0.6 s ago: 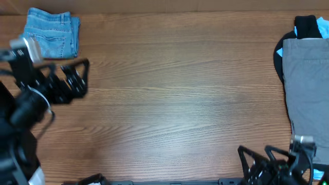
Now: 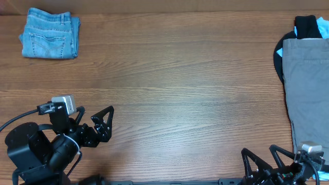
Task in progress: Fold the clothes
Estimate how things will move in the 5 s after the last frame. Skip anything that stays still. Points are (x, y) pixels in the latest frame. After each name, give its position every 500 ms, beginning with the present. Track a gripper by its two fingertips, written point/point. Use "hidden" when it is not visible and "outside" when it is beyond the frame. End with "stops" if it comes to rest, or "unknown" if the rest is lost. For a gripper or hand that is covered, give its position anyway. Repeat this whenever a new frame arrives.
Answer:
robot's left gripper: (85, 108)/(111, 108) (85, 108)/(111, 108) (85, 108)/(112, 108) (85, 108)/(112, 108) (85, 108)/(112, 108) (92, 100)/(121, 106) (83, 110)/(110, 108) stops
robot's right gripper: (244, 149)/(272, 145) (245, 148)/(273, 145) (229, 109)/(253, 104) (235, 104)/(260, 103) stops

